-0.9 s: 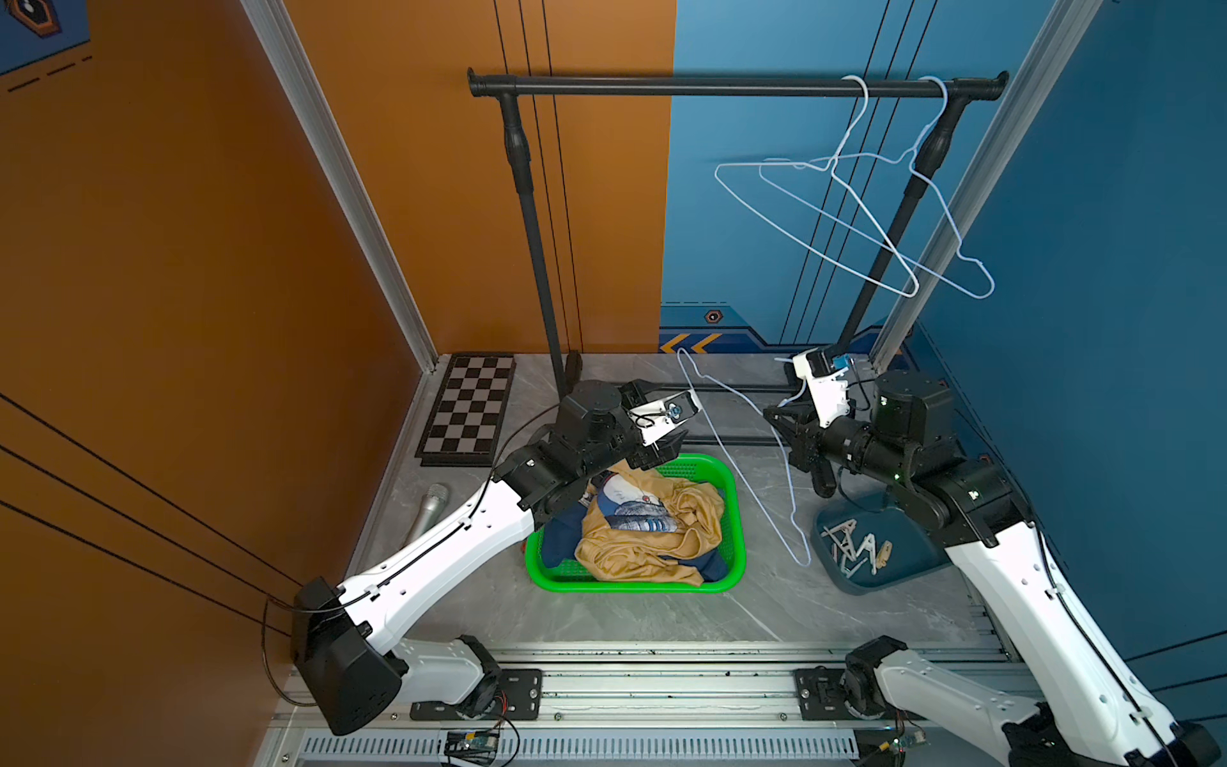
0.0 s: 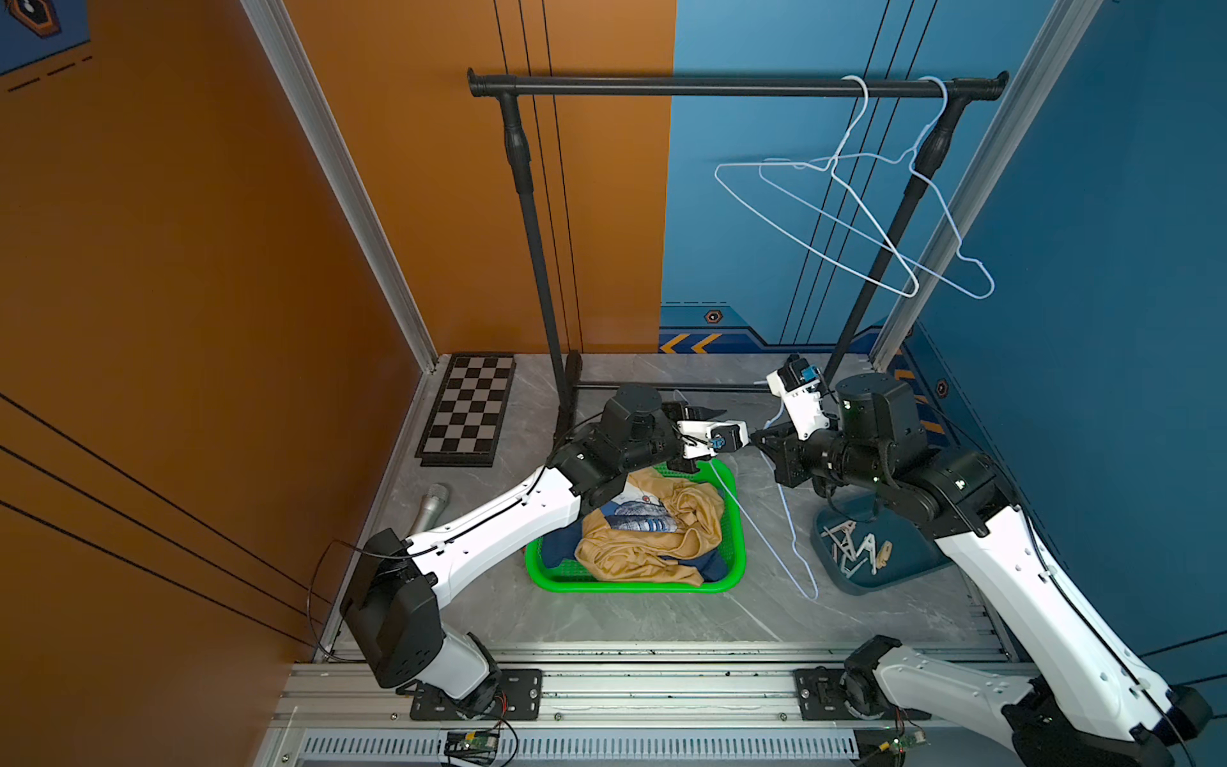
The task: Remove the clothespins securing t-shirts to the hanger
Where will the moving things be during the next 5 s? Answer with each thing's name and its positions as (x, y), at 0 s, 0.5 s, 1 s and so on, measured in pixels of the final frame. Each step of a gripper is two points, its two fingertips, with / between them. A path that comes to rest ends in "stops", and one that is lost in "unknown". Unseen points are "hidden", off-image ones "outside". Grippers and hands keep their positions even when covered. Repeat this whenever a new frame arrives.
white wire hanger: (765, 495) (758, 476) (751, 458) (744, 439) (744, 441) (744, 437) (763, 410) (761, 306) (772, 235) (765, 198) (763, 205)
robot's left gripper: (725, 412)/(729, 433) (728, 421)/(729, 426) (718, 415)/(719, 417) (694, 392)/(694, 394) (691, 394)/(692, 396) (685, 386)/(692, 404) (680, 361)/(702, 397) (680, 299)/(712, 327) (692, 257)/(726, 282) (692, 214)/(727, 238) (688, 202)/(723, 225)
robot's right gripper: (754, 438)/(755, 437) (750, 439)/(752, 438) (739, 447)/(759, 435) (761, 475)/(784, 460) (770, 474)/(784, 465) (775, 470)/(776, 469) (789, 443)/(790, 443) (801, 356)/(802, 356) (805, 288)/(807, 287) (798, 254)/(800, 254) (789, 254)/(791, 254)

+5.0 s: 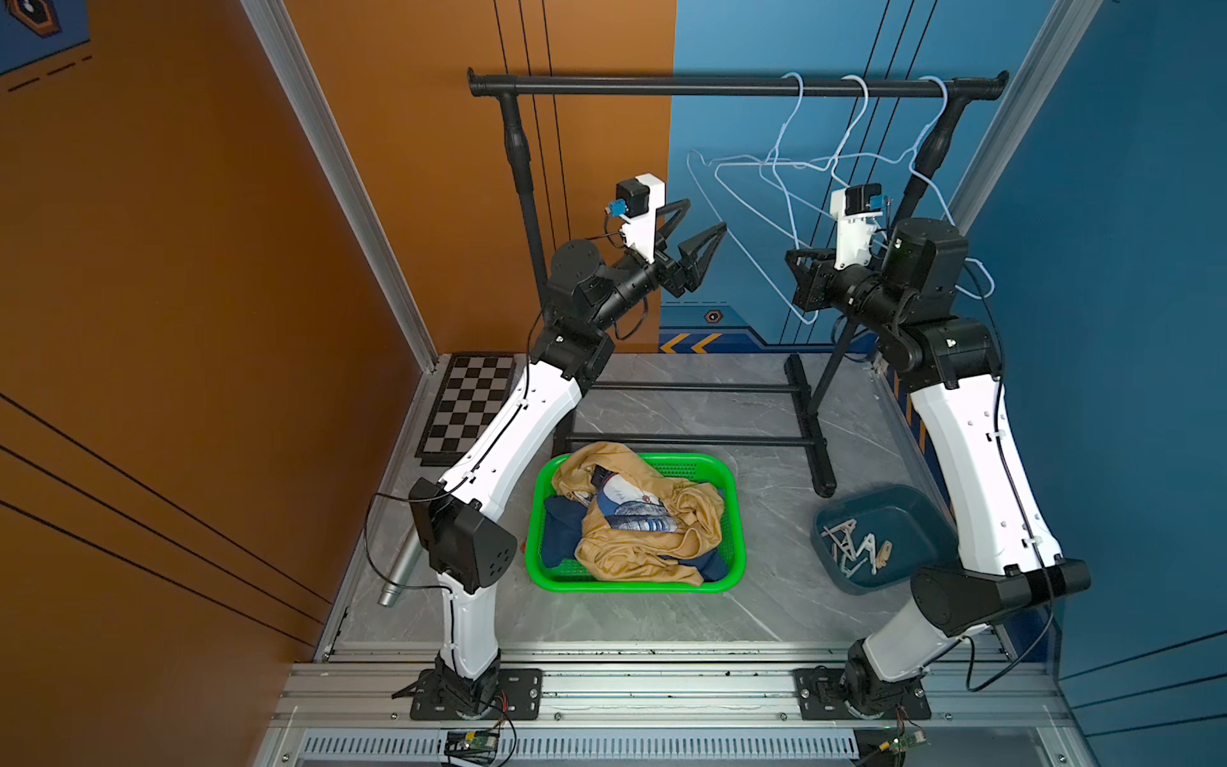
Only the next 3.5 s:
robot's left gripper: (688, 202)/(723, 225) (684, 202)/(719, 225) (657, 244)/(694, 270) (584, 353)/(630, 379) (504, 424)/(555, 434) (487, 465)/(534, 469) (487, 453)/(532, 455) (492, 461)/(537, 465)
robot's right gripper: (789, 254)/(791, 254) (785, 259)/(808, 256) (826, 305)/(856, 300) (815, 396)/(854, 390) (802, 439)/(854, 439) (805, 445)/(853, 451) (804, 454)/(852, 461) (798, 462)/(845, 466)

